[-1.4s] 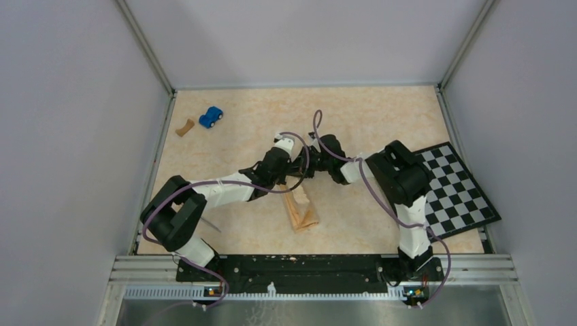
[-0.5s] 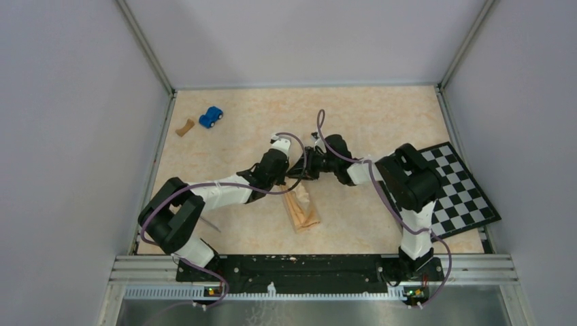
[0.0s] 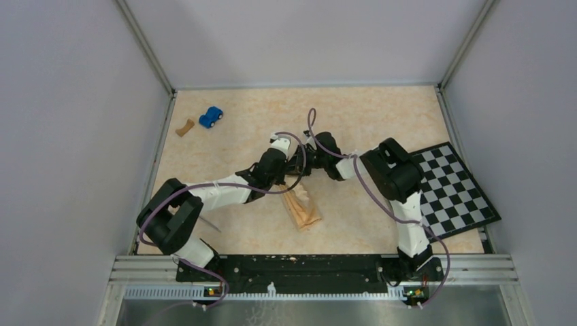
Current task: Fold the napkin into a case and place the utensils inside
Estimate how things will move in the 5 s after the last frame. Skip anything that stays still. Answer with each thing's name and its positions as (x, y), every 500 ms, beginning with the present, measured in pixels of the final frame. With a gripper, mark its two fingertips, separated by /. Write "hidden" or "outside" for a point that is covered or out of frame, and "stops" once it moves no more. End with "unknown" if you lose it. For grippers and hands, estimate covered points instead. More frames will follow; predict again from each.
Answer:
peach cloth napkin: (300, 203) (301, 199) (302, 195) (303, 191) (303, 191) (304, 192) (304, 193) (304, 194) (303, 194) (302, 195) (299, 200)
robot's left gripper: (281, 171)/(281, 171) (275, 173)/(282, 174) (263, 172)/(270, 172) (270, 176)/(276, 176) (257, 174)/(268, 172) (267, 173)/(275, 172) (268, 171)/(275, 170) (269, 172)/(276, 171) (267, 170)/(277, 169) (269, 187)/(277, 185) (277, 183)/(285, 181)
robot's right gripper: (279, 172)/(280, 172) (281, 171)/(283, 173) (283, 172)/(283, 172) (274, 171)/(274, 172) (285, 170)/(287, 171) (279, 168)/(280, 169) (275, 171)/(276, 171) (275, 175)/(275, 175) (286, 174)/(289, 175) (300, 188)/(301, 188) (295, 194)/(298, 194)

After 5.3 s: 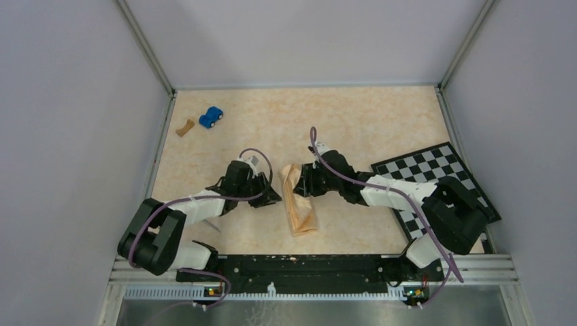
robot's left gripper: (276, 201)/(281, 198) (285, 213)/(286, 212) (292, 214)/(292, 214) (282, 211)/(283, 210) (273, 169)/(275, 168) (280, 168)/(280, 168) (283, 171)/(284, 171) (285, 173)/(285, 173) (285, 172)/(285, 172) (285, 172)/(285, 172) (280, 170)/(286, 168)
robot's right gripper: (294, 190)/(301, 189) (288, 205)/(296, 203) (291, 206)/(291, 206) (290, 207)/(293, 206) (293, 184)/(297, 184) (286, 174)/(286, 174) (284, 174)/(284, 175) (287, 176)/(290, 177) (293, 205)/(295, 206) (303, 218)/(306, 218) (286, 211)/(298, 201)

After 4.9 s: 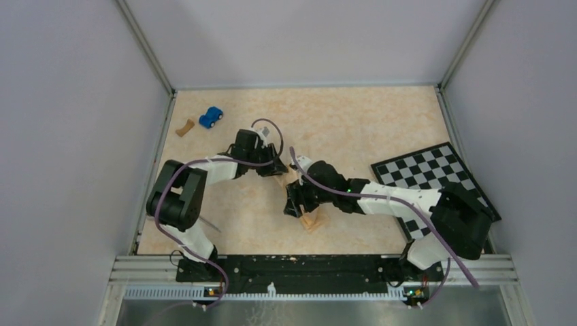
peach cloth napkin: (302, 199) (302, 197) (297, 198) (283, 203) (293, 207) (306, 203) (311, 202) stops
robot's left gripper: (282, 171)/(287, 170) (246, 148)/(255, 144) (231, 158)/(241, 154) (229, 162)/(239, 158) (239, 164)/(247, 160) (296, 180)/(300, 179) (303, 169)/(306, 168) (301, 159)/(307, 158) (309, 178)/(310, 178) (318, 174)/(322, 173) (290, 153)/(304, 152)
robot's right gripper: (285, 211)/(296, 202) (291, 207)/(303, 197) (295, 199)/(295, 199) (280, 199)/(280, 199) (302, 200)/(302, 201) (323, 188)/(329, 188) (323, 231)/(324, 231) (319, 222)/(320, 221) (319, 228)/(322, 228) (319, 218)/(323, 219) (328, 209)/(338, 209)

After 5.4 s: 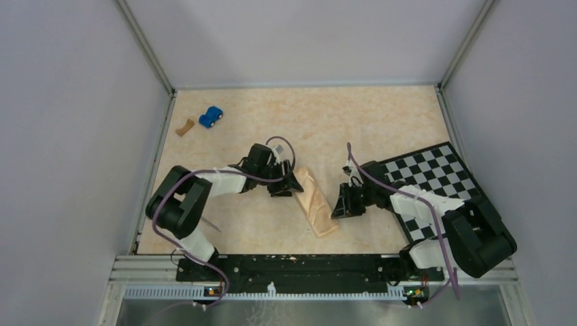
peach cloth napkin: (316, 203) (327, 202) (346, 214) (350, 220) stops
metal spoon: hidden (166, 213) (166, 213) hidden hidden (166, 213) (166, 213) (166, 213) (169, 208) (248, 190) (276, 183)
robot's left gripper: (293, 194)/(303, 190) (323, 185)/(332, 182) (355, 194)/(364, 193) (313, 169)/(331, 171) (189, 200)/(206, 180) (169, 221)/(173, 197) (166, 223)/(164, 204) (166, 217)/(166, 215) (167, 209)/(167, 209) (249, 186)/(249, 186) (278, 180)/(278, 180)
robot's right gripper: (332, 216)/(335, 216) (336, 224)/(338, 224) (341, 221)/(348, 223) (339, 201)/(350, 200) (331, 202)/(340, 200) (332, 206)/(341, 202) (333, 205)/(341, 201) (333, 204)/(342, 201) (334, 204)/(342, 200) (303, 215)/(311, 207) (288, 185)/(296, 180)

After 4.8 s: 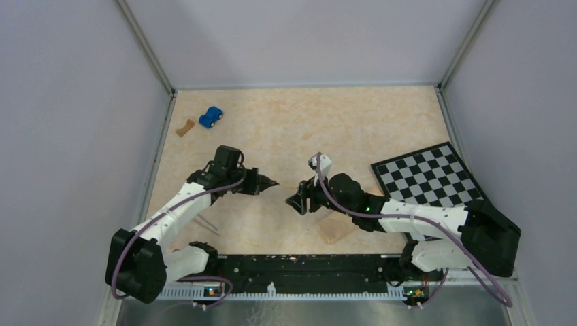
metal spoon: (274, 185) (281, 178) (290, 182) (298, 186) (298, 202) (297, 208) (297, 209) (297, 210) (297, 211) hidden hidden
thin dark metal utensil: (206, 224) (205, 222) (205, 221) (205, 220) (205, 220) (205, 220) (205, 220) (205, 220) (205, 220) (259, 228) (318, 238)
robot's left gripper: (274, 182)/(274, 182) (280, 178)/(280, 178) (274, 189)/(279, 169) (277, 180)/(293, 172) (297, 183)/(309, 190) (311, 196)/(315, 201) (305, 199)/(309, 205) (305, 204)/(308, 206) (308, 207)/(308, 207) (314, 209)/(314, 209) (331, 236)/(331, 236)
robot's right gripper: (287, 199)/(297, 192) (291, 179)/(296, 176) (297, 174)/(298, 173) (316, 179)/(316, 179) (317, 190)/(318, 190) (318, 194)/(319, 194) (319, 194)/(319, 194) (319, 195)/(319, 195) (319, 195)/(320, 195) (349, 181)/(355, 185) (371, 193)/(374, 195)

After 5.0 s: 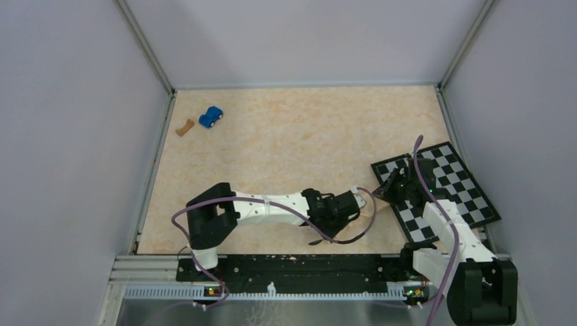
thin dark metal utensil: (324, 239) (325, 238) (331, 230) (336, 225) (339, 221) hidden hidden hidden hidden hidden hidden
robot's left gripper: (330, 236)/(330, 236) (330, 236)/(330, 236) (336, 228)/(336, 228) (344, 223)/(344, 223) (345, 220)/(345, 220) (338, 219)/(344, 224) (338, 218)/(344, 222) (341, 221)/(346, 224) (342, 224)/(345, 226) stops
robot's right gripper: (374, 194)/(374, 194) (376, 200)/(376, 200) (376, 198)/(376, 198) (376, 198)/(376, 198) (376, 198)/(376, 198) (375, 198)/(375, 198) (375, 198)/(375, 198) (375, 198)/(375, 198) (378, 196)/(378, 196) (383, 201)/(383, 201) (381, 207)/(381, 207)

